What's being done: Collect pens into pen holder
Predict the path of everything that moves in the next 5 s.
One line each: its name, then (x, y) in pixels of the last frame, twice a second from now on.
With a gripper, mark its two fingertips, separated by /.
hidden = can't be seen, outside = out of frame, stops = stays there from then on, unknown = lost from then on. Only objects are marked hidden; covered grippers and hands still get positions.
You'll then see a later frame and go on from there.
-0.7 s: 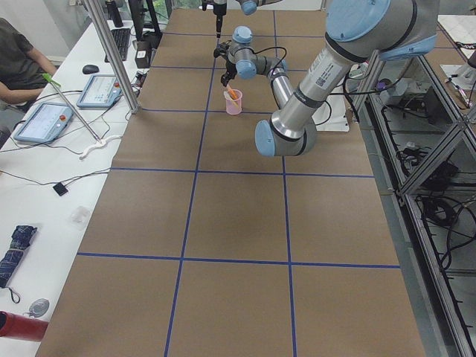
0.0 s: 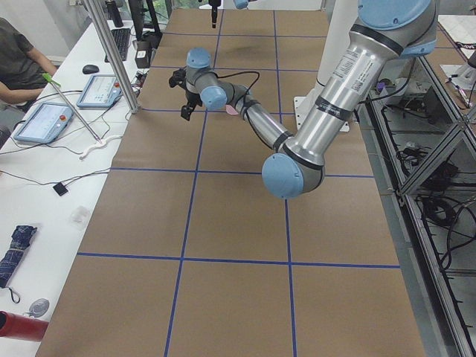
robot's left gripper: (188, 119)/(200, 107) (172, 179)/(183, 163) (182, 213)/(188, 192) (178, 226)/(186, 204) (183, 234)/(190, 210) (194, 243)/(200, 219) (195, 240)/(201, 215) (195, 234)/(202, 210) stops
robot's right gripper: (214, 29)/(214, 22) (217, 16)/(216, 10) (219, 15)/(219, 10) (217, 14)/(217, 9) (213, 11)/(213, 5) (215, 12)/(215, 6) (218, 13)/(218, 7) stops

